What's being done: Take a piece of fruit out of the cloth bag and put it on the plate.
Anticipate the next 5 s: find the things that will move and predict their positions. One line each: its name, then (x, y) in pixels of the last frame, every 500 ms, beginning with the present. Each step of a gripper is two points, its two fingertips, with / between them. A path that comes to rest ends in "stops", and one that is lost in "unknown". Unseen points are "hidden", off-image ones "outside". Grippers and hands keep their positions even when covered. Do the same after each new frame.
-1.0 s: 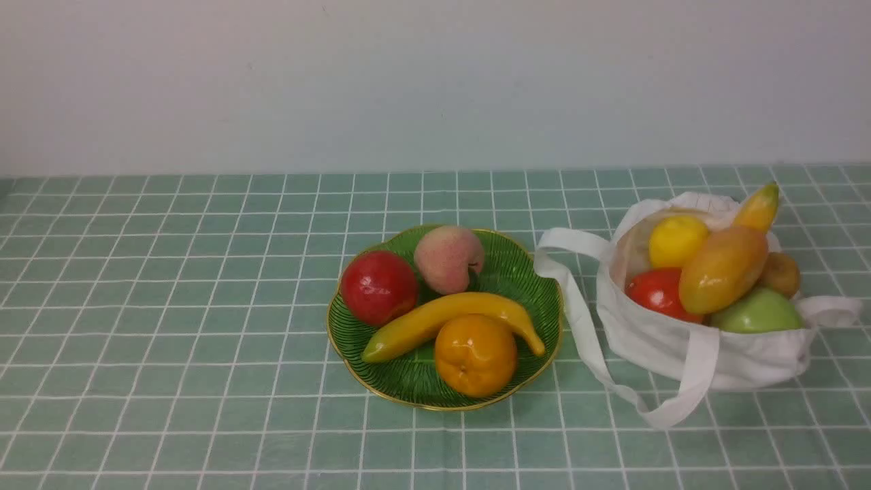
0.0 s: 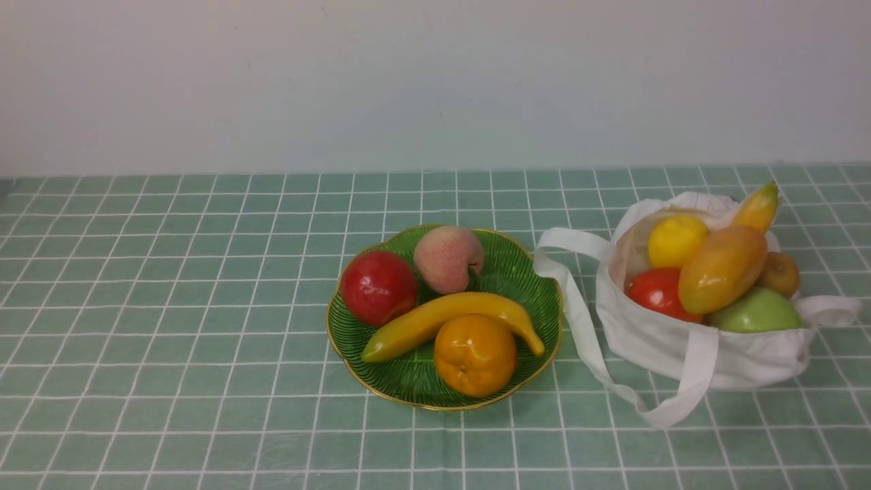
orange mango: (723, 270) (723, 270) (723, 270) (723, 270) (723, 270) (724, 270) (727, 274) (727, 262) (704, 212) (527, 215) (462, 270)
robot's right gripper: outside outside (868, 475)/(868, 475) outside (805, 296)/(821, 301) (718, 225)/(794, 261) (707, 241)/(771, 272) (712, 244)/(758, 266) (742, 165)/(792, 189) (497, 199)/(542, 206) (432, 239)/(475, 242)

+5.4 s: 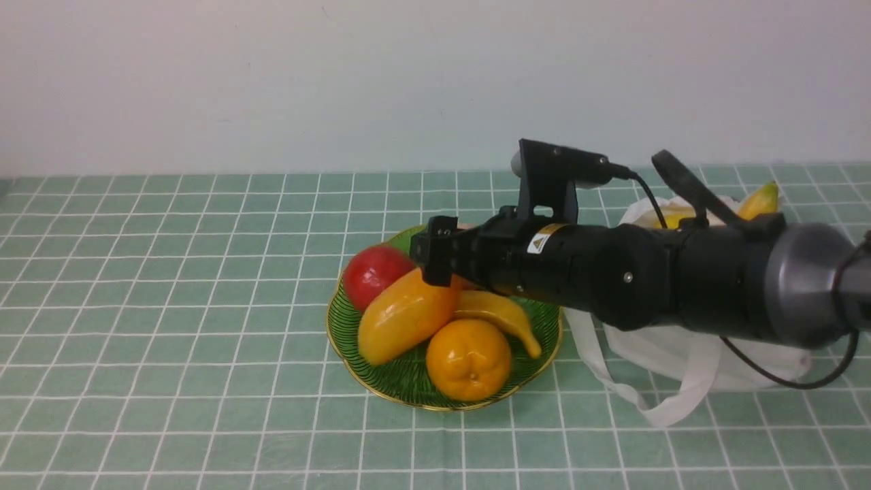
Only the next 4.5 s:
orange mango: (410, 314) (403, 327) (396, 340) (389, 353) stops
round orange persimmon: (468, 359) (474, 355) (480, 350) (486, 346) stops
robot's right gripper: (419, 247)/(485, 251) (482, 193)/(525, 188) outside outside outside outside outside outside stops

